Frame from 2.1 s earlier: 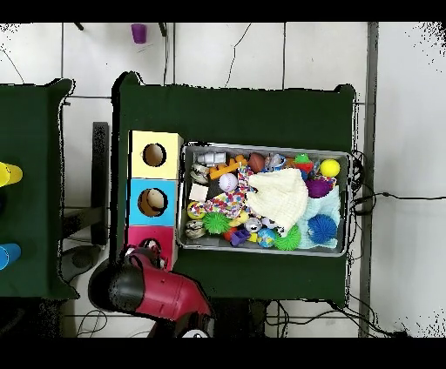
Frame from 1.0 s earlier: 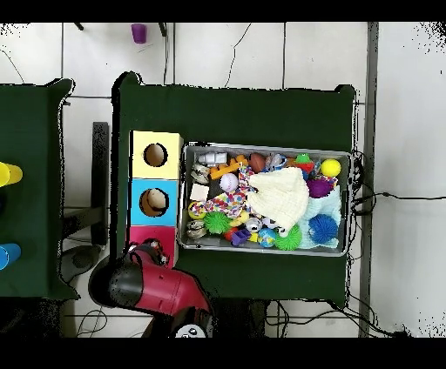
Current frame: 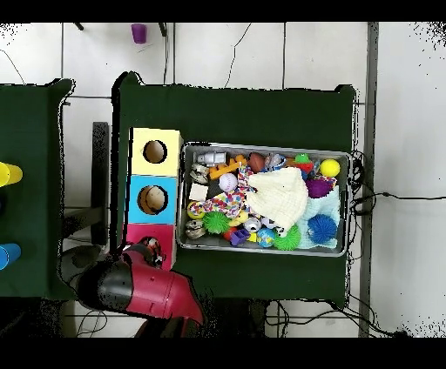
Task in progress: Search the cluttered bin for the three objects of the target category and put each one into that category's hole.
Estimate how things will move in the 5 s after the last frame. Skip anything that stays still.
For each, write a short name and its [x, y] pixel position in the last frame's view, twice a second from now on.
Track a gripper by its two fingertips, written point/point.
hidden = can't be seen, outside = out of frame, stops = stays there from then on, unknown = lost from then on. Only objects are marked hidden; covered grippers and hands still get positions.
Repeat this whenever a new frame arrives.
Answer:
gripper: [147, 244]/[159, 248] [147, 244]/[160, 248] [158, 248]/[159, 248] [159, 248]/[159, 248] [158, 247]/[159, 248] [148, 244]/[161, 249] [149, 245]/[161, 249] [143, 246]/[156, 250] [144, 244]/[157, 249] [148, 243]/[161, 248] [151, 245]/[163, 248]

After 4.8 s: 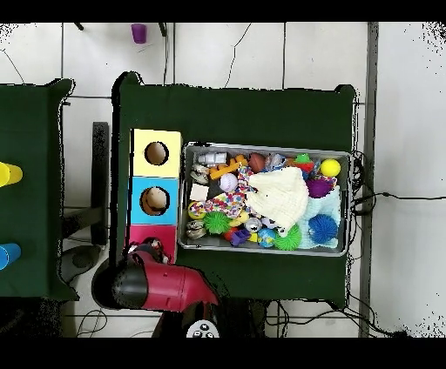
small toy shoe: [152, 248] [152, 249] [152, 249] [152, 248] [153, 246] [154, 243] [151, 243] [144, 256] [140, 269] [141, 272] [143, 274]
gripper: [150, 245]/[162, 249] [162, 245]/[162, 245] [161, 245]/[161, 245] [164, 244]/[164, 244] [174, 236]/[174, 236] [170, 231]/[170, 231] [164, 231]/[164, 231] [154, 249]/[154, 249] [147, 264]/[147, 264] [151, 265]/[151, 265] [154, 268]/[154, 268]

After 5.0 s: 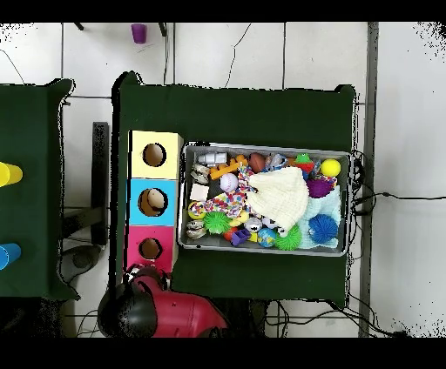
small toy shoe: [143, 274] [141, 273] [140, 267] [142, 260] [145, 252] [146, 246] [146, 243] [146, 243] [148, 245] [149, 247] hidden
gripper: [154, 267]/[154, 267] [150, 266]/[150, 266] [145, 259]/[145, 259] [150, 252]/[150, 252] [155, 243]/[155, 243] [156, 239]/[156, 239] [153, 233]/[159, 235] [151, 230]/[165, 236] [154, 234]/[168, 240] [165, 232]/[179, 238] [201, 209]/[214, 216]

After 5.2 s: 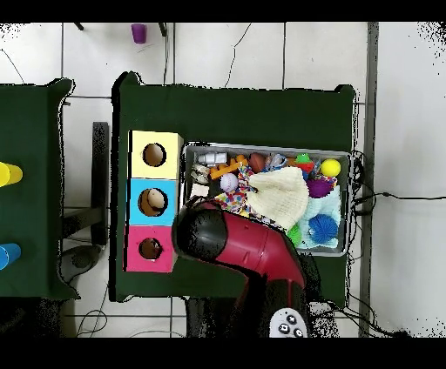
gripper: [210, 203]/[224, 210] [217, 195]/[230, 201] [222, 186]/[235, 192] [228, 187]/[242, 193] [234, 186]/[247, 192] [241, 186]/[254, 192] [239, 196]/[252, 202] [235, 206]/[248, 212] [234, 207]/[246, 212] stops

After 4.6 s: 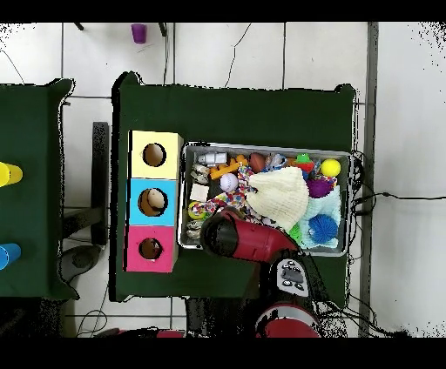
multicolored polka-dot cloth: [223, 205] [223, 205] [223, 205] [225, 207] [225, 208] [226, 211] [226, 212] [225, 211] [220, 214] [214, 219] [211, 223]
gripper: [231, 209]/[243, 214] [231, 209]/[243, 214] [232, 215]/[244, 220] [234, 218]/[246, 223] [234, 217]/[246, 221] [240, 220]/[240, 220] [239, 220]/[239, 220] [239, 219]/[239, 219] [231, 227]/[231, 227] [225, 235]/[225, 235] [218, 241]/[218, 241]

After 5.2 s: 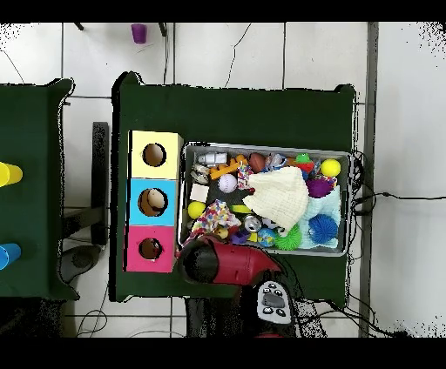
multicolored polka-dot cloth: [210, 225] [213, 223] [216, 221] [222, 217] [228, 210] [236, 197] [247, 181] [258, 172] [276, 176] [286, 179] [289, 179]
gripper: [219, 239]/[219, 239] [221, 237]/[221, 237] [226, 235]/[226, 235] [232, 233]/[232, 233] [236, 236]/[236, 236] [242, 219]/[242, 219] [253, 200]/[253, 200] [264, 191]/[264, 191] [282, 195]/[282, 195] [293, 200]/[294, 200] [289, 194]/[304, 199]

